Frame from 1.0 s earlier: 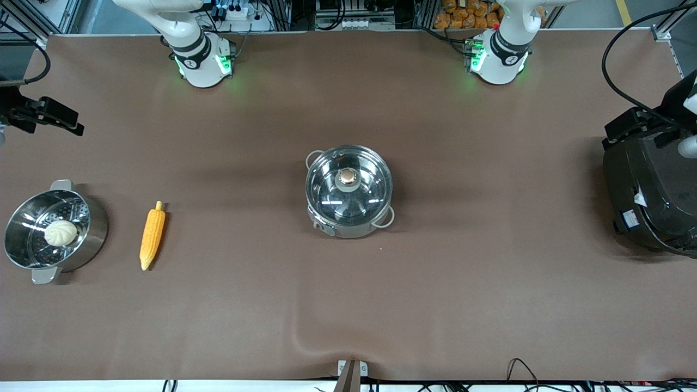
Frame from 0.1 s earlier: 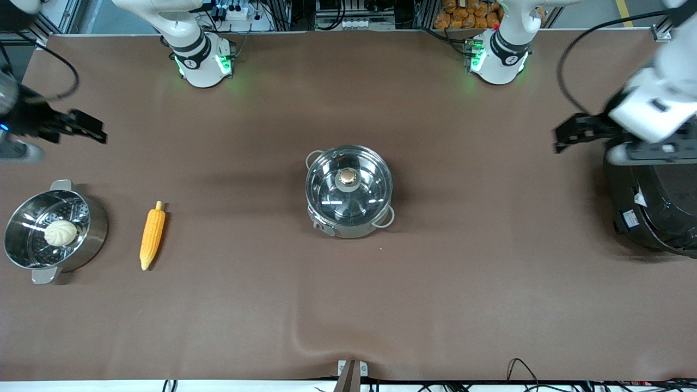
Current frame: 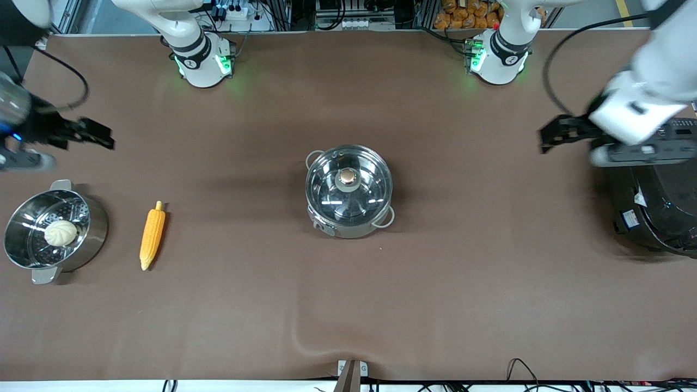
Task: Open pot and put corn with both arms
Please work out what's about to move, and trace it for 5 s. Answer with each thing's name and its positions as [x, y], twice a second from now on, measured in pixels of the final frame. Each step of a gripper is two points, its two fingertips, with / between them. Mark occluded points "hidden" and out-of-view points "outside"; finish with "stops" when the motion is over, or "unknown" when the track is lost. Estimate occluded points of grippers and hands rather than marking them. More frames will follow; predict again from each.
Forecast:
yellow corn cob: [153, 235] [153, 235] [153, 235] [153, 235] [153, 235] [162, 228] [172, 222] [232, 214] [309, 205] [353, 198] [346, 194]
glass pot lid with knob: [348, 183] [348, 183] [348, 183] [348, 183] [349, 183] [352, 184] [356, 185] [428, 192] [513, 200] [504, 204] [500, 206]
robot's left gripper: [543, 151]/[588, 148] [416, 165]/[454, 153] [353, 176]/[384, 160] [335, 179]/[364, 163] [333, 186]/[360, 171] [339, 184]/[355, 176] [341, 185]/[356, 176] [433, 174]/[453, 168] [509, 201]/[528, 196] [501, 202]/[517, 198] [499, 203]/[514, 200]
robot's right gripper: [69, 146]/[112, 145] [122, 216]/[158, 215] [120, 231]/[151, 234] [133, 233]/[160, 237] [145, 233]/[159, 234] [147, 240]/[159, 239] [152, 223]/[166, 219] [211, 213]/[223, 206] [303, 207]/[312, 197] [349, 200]/[356, 191] [331, 192]/[345, 181]

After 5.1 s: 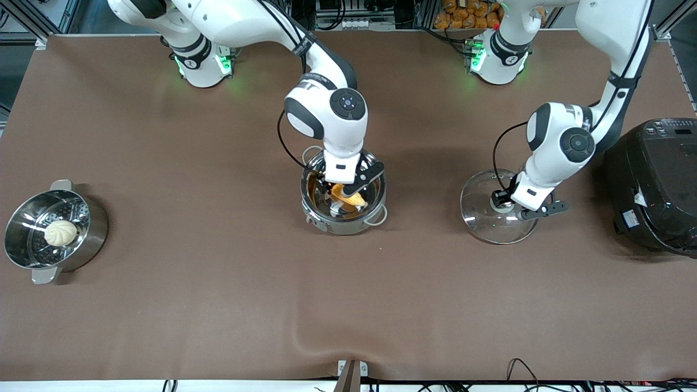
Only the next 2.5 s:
robot's left gripper: [497, 205]/[511, 202] [500, 217]/[525, 211] [556, 189]/[596, 181] [577, 161]/[621, 152] [577, 149]/[624, 147] [576, 145]/[622, 144]
robot's right gripper: [327, 192]/[346, 179] [261, 208]/[295, 196] [150, 198]/[188, 188] [33, 156]/[76, 158] [35, 142]/[76, 146] [31, 139]/[73, 144]

